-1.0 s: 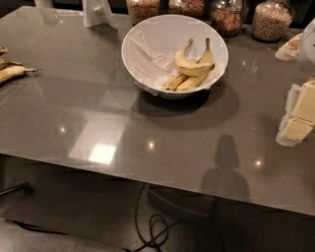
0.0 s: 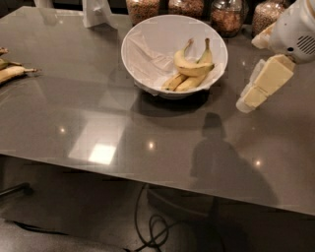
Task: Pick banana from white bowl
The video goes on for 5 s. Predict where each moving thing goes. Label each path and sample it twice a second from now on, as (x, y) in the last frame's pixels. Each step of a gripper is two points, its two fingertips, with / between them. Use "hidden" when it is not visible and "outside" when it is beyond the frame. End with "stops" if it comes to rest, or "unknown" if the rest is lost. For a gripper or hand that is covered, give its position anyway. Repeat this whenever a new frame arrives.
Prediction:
robot gripper: (242, 108)/(254, 43) (221, 92)/(237, 42) (215, 87)/(231, 41) (203, 83)/(224, 37) (188, 74)/(214, 29) (179, 64)/(203, 25) (173, 54)/(186, 31) (174, 58)/(186, 36) (176, 62)/(187, 41) (180, 69)/(191, 48) (182, 73)/(193, 52)

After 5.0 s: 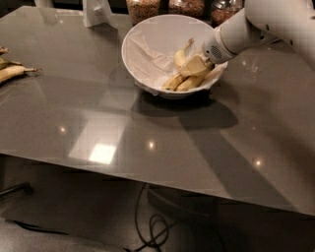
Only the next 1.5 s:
robot gripper: (182, 73)/(193, 52) (183, 74)/(194, 54) (184, 74)/(194, 57) (186, 74)/(194, 59)

